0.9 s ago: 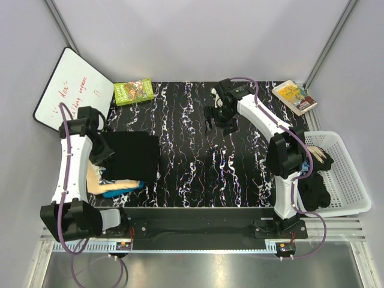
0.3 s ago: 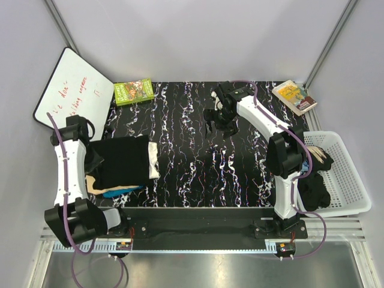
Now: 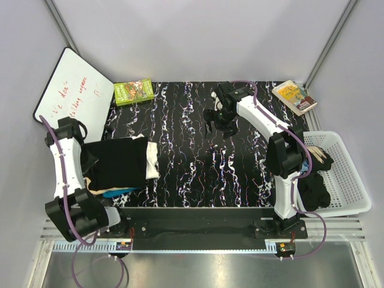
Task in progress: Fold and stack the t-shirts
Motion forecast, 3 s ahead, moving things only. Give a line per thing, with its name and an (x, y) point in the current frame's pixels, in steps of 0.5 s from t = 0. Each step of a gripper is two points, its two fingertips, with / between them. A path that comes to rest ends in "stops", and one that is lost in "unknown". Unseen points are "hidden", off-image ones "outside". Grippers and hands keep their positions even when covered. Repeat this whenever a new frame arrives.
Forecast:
robot's left gripper: (90, 177)/(91, 176) (78, 179)/(97, 164) (88, 159)/(107, 144) (135, 145)/(135, 145) (135, 154)/(135, 154) (119, 131)/(124, 119) (159, 130)/(177, 126)

